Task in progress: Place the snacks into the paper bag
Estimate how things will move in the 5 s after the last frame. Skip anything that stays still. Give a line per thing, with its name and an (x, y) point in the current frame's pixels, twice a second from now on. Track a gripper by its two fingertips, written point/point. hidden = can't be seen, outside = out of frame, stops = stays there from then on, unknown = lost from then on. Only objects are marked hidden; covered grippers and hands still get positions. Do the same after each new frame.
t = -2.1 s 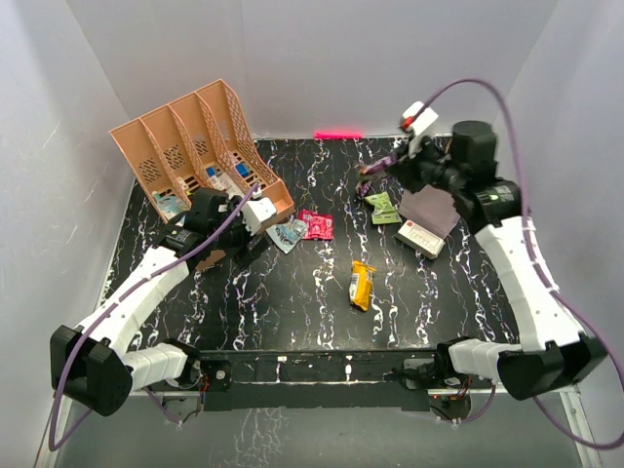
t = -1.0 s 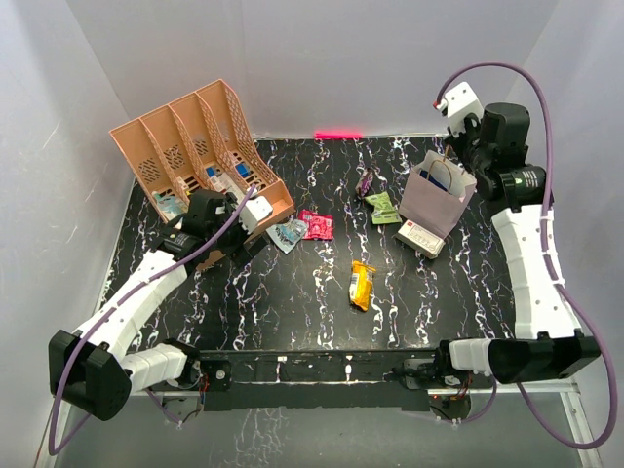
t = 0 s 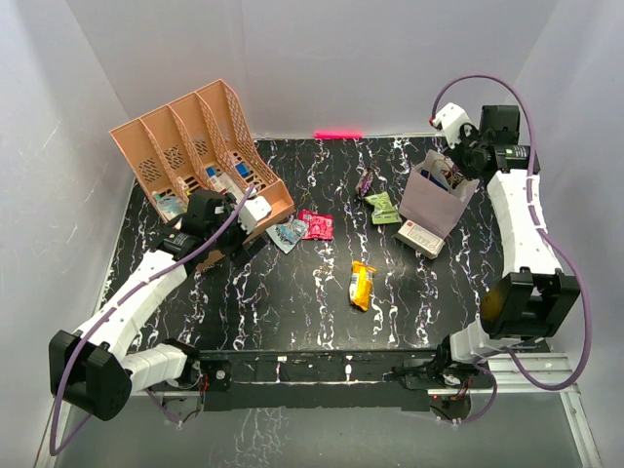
robot's left gripper: (233, 223)/(255, 252) (233, 223)/(255, 252) (233, 223)/(255, 251) (232, 222)/(255, 250) (242, 230)/(264, 256) (249, 236)/(270, 262) (246, 234)/(267, 260) stops
robot's right gripper: (462, 166)/(465, 164) (455, 164)/(457, 162) (448, 168)/(451, 165) (448, 156)/(456, 149) (436, 146)/(458, 130) (374, 208)/(388, 184) (366, 268)/(375, 251) (366, 275)/(373, 261) (367, 278)/(371, 267) (369, 275)/(370, 272) (370, 266)/(370, 265)

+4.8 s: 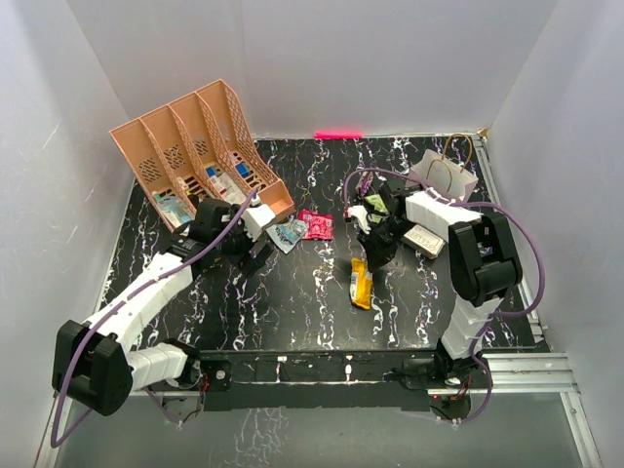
yellow snack packet: (362, 283) (359, 258) (383, 190) (432, 140) (461, 137) (459, 163) (447, 171) (440, 171) (442, 164) (439, 170) (437, 177)
robot's right gripper: (369, 270)/(370, 269) (370, 248)/(371, 246) (397, 181)/(399, 179) (455, 126)/(458, 124) (491, 119)/(494, 117) (479, 152)/(482, 150) (465, 156)/(468, 154) (456, 155)/(459, 153) (459, 145)/(462, 143) (454, 152)/(457, 150) (450, 161)/(453, 158)

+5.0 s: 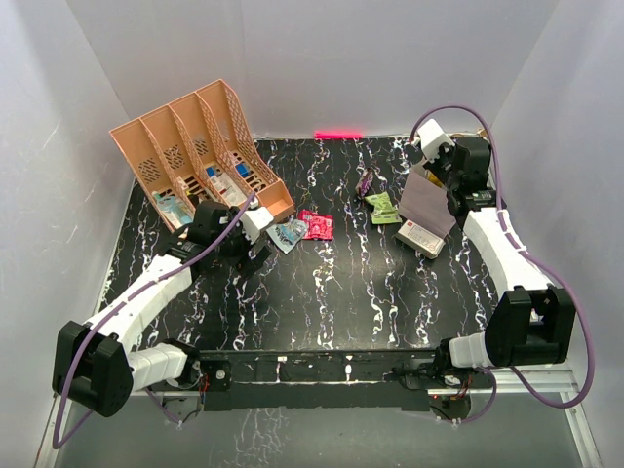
robot's left gripper: (242, 238)/(263, 265) (242, 238)/(263, 265) (242, 238)/(263, 265) (242, 238)/(263, 265) (241, 238)/(263, 264) (254, 239)/(272, 266) (270, 223)/(287, 248) (281, 221)/(297, 244) (284, 223)/(298, 244) (287, 228)/(296, 243) (284, 240)/(289, 250)
robot's right gripper: (450, 161)/(453, 158) (449, 162)/(454, 158) (447, 160)/(454, 155) (447, 137)/(459, 130) (394, 154)/(413, 139) (368, 204)/(383, 185) (371, 215)/(387, 194) (381, 214)/(399, 195) (382, 215)/(401, 196) (385, 217)/(404, 198) (380, 217)/(397, 199)

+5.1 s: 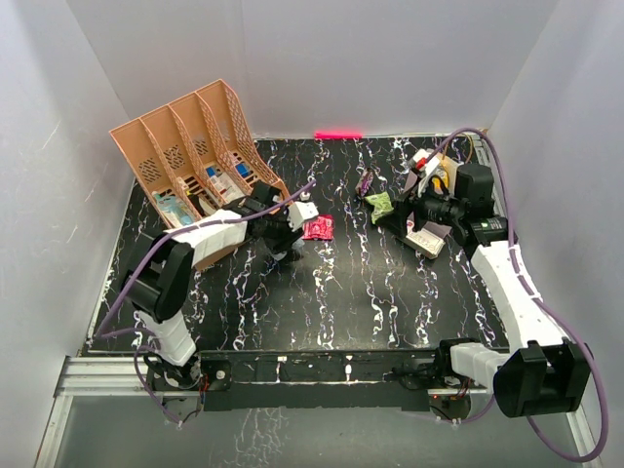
light blue snack packet: (287, 246) (302, 224) (305, 225) (304, 226) (306, 225) (310, 225) (338, 204) (405, 158) hidden hidden (452, 182)
robot's left gripper: (285, 239)/(290, 248) (297, 217)/(300, 229) (304, 220)/(307, 232) (306, 221)/(309, 233) (306, 219)/(309, 230) (305, 217)/(311, 239) (290, 204)/(302, 237) (271, 197)/(288, 229) stops
robot's right gripper: (375, 220)/(391, 202) (337, 226)/(348, 214) (312, 224)/(320, 215) (309, 223)/(314, 217) (307, 223)/(310, 220) (313, 222)/(314, 221) (346, 207)/(347, 206) (426, 154)/(430, 152) (467, 146)/(470, 144) (464, 165)/(467, 163) (461, 175)/(463, 173)

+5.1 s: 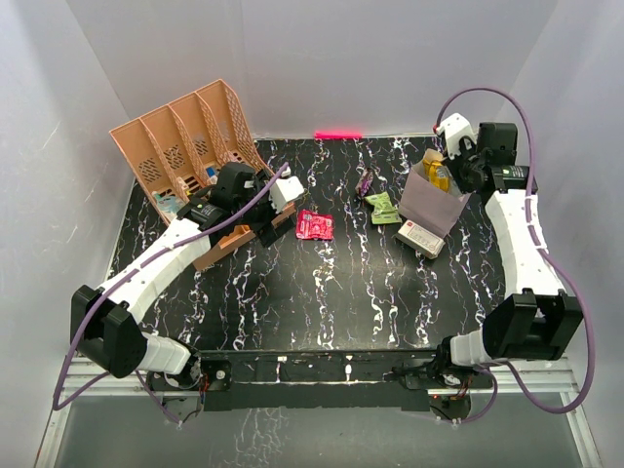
robot's left gripper: (269, 201)/(286, 232) (269, 201)/(286, 232) (269, 201)/(286, 232) (269, 201)/(286, 232) (269, 201)/(286, 233) (268, 203)/(285, 235) (268, 203)/(285, 234) (268, 203)/(285, 234) (268, 202)/(285, 234) (247, 194)/(272, 220) (248, 200)/(272, 224)
robot's right gripper: (459, 178)/(462, 176) (457, 181)/(459, 180) (458, 183)/(460, 181) (461, 183)/(467, 180) (461, 182)/(471, 176) (459, 181)/(474, 172) (458, 180)/(463, 177) (454, 187)/(459, 184) (452, 174)/(468, 165) (440, 146)/(467, 132) (383, 157)/(409, 136)

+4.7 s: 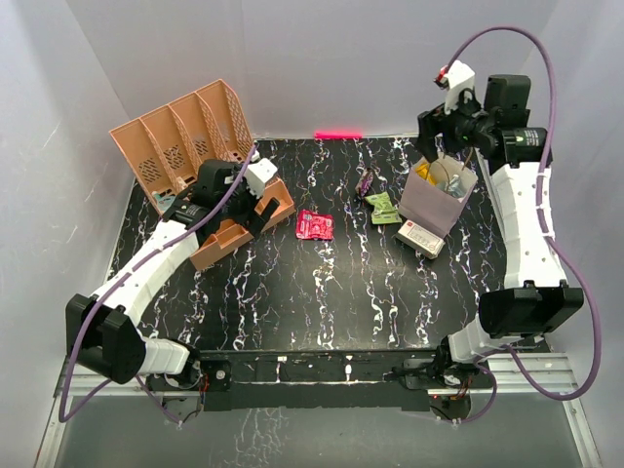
red snack packet: (315, 225) (315, 225) (315, 225) (315, 225) (315, 225) (316, 229) (316, 232) (316, 231) (318, 230) (315, 241) (310, 251)
robot's left gripper: (244, 194)/(270, 218) (255, 202)/(278, 228) (283, 210)/(299, 235) (308, 202)/(321, 224) (313, 211)/(325, 229) (312, 217)/(321, 230) (305, 229)/(313, 242) (302, 234)/(308, 241) (307, 238)/(308, 238) (301, 247)/(302, 248) (295, 256)/(296, 257)
robot's right gripper: (414, 144)/(443, 127) (374, 169)/(398, 147) (373, 181)/(397, 159) (398, 177)/(425, 157) (405, 176)/(433, 158) (406, 178)/(434, 159) (405, 179)/(433, 161) (405, 180)/(433, 161) (404, 183)/(432, 165) (383, 193)/(404, 172) (342, 244)/(355, 223)

